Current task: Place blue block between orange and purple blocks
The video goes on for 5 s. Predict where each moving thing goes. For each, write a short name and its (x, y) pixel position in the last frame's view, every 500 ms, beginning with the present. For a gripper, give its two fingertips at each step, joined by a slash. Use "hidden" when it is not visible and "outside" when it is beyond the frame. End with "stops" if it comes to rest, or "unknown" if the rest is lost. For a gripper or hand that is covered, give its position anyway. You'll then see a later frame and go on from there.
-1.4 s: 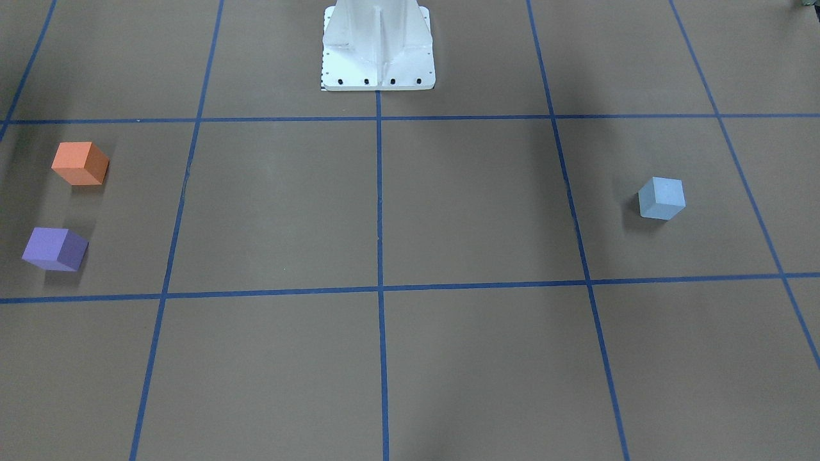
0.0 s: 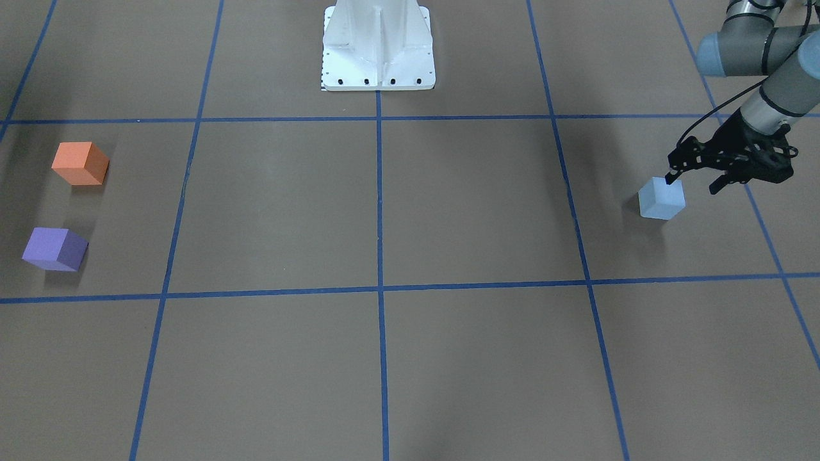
light blue block: (661, 199) (661, 199) (657, 201) (636, 212) (558, 217) (442, 211) (391, 215) (379, 214) stops
robot's left gripper: (710, 192)/(669, 182) (687, 197)/(646, 190) (673, 204)/(642, 199) (648, 214)/(623, 209) (571, 223)/(544, 218) (450, 211)/(422, 208) (400, 215)/(373, 215) (396, 214)/(360, 215) (411, 222)/(362, 217) (497, 225)/(442, 212) (638, 222)/(578, 209)
robot's right gripper: outside outside outside outside outside outside outside outside outside outside (148, 198)/(92, 223)

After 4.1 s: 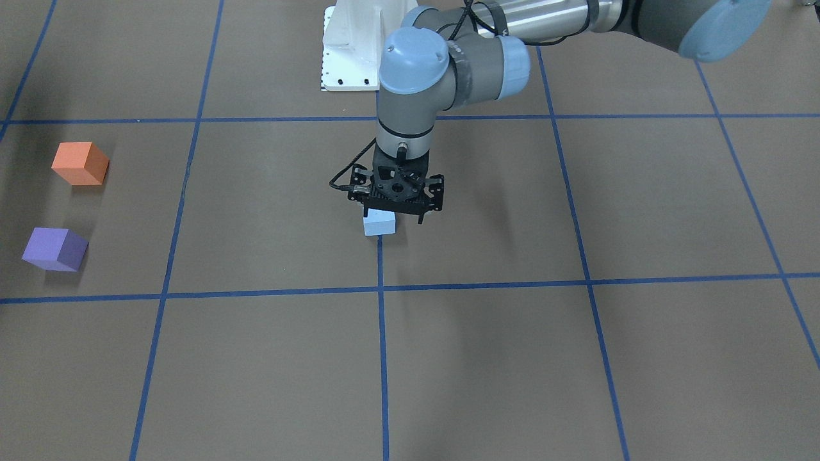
light blue block: (378, 214) (378, 214) (378, 214) (378, 214) (378, 214) (378, 214) (378, 215) (377, 217) (376, 219) (327, 220) (217, 219)
robot's left gripper: (420, 223)/(370, 216) (526, 227)/(470, 212) (661, 222)/(601, 211) (769, 214)/(710, 210) outside/(802, 187) outside stops
robot's right gripper: outside outside (186, 197)/(131, 220) (317, 179)/(265, 195) (384, 187)/(335, 195) (403, 208)/(357, 214) (399, 208)/(355, 215) (395, 213)/(353, 219) (396, 219)/(360, 225) (364, 224)/(336, 228) (252, 223)/(220, 228)

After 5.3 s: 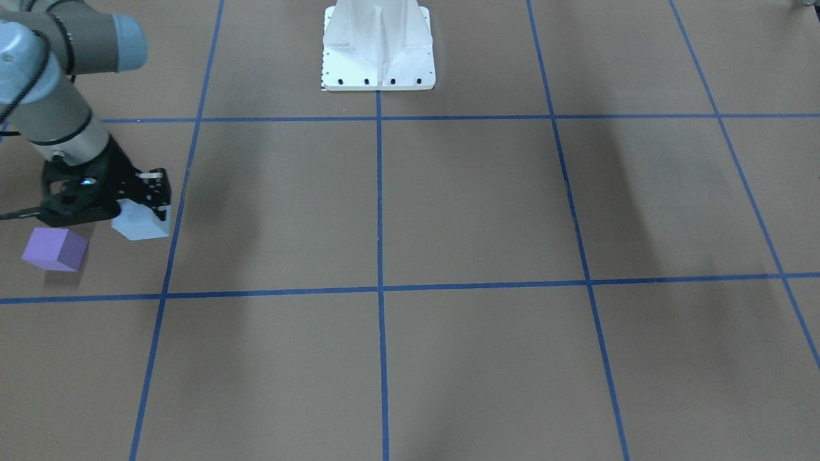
light blue block: (141, 219) (94, 212) (47, 206) (51, 205) (64, 205) (76, 205) stops
robot's right gripper: (161, 219)/(127, 224) (59, 200)/(26, 203) (54, 208)/(24, 209) (78, 215)/(49, 215) (87, 213)/(58, 214) (90, 211)/(58, 212) (93, 206)/(45, 210) (4, 206)/outside outside outside outside

